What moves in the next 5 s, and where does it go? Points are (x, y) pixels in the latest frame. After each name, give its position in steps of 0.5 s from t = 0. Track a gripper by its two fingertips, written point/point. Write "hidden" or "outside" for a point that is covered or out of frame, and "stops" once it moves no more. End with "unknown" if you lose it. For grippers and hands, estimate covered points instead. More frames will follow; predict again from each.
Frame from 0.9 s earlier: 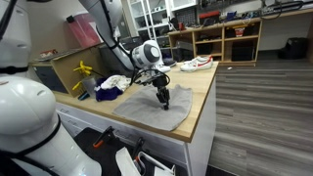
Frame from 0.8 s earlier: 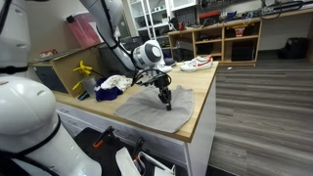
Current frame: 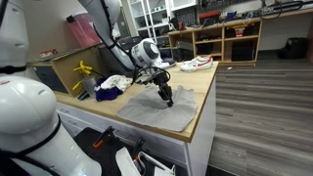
gray cloth: (160, 107) (160, 107) (160, 107) (160, 107) (160, 107) (159, 106) (158, 104) (156, 102) stops
gripper: (171, 106)/(172, 105) (165, 99)/(168, 97) (161, 94)/(161, 93) (155, 91)/(155, 91) (151, 91)/(151, 91) (149, 89)/(149, 89) (146, 87)/(146, 87) (145, 85)/(145, 85) (144, 83)/(144, 83) (146, 79)/(146, 79) (152, 85)/(152, 85)

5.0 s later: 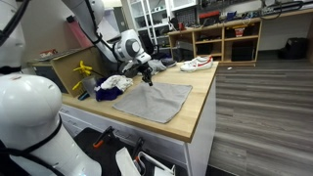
gripper: (152, 85)/(152, 85) (160, 98)/(160, 97) (158, 106)/(158, 106) (158, 107)/(158, 107) (155, 108)/(155, 108) (155, 109)/(156, 107) (155, 93)/(155, 88) (147, 77)/(143, 75) (161, 60)/(151, 62) (167, 51)/(155, 55) (165, 48)/(151, 51)

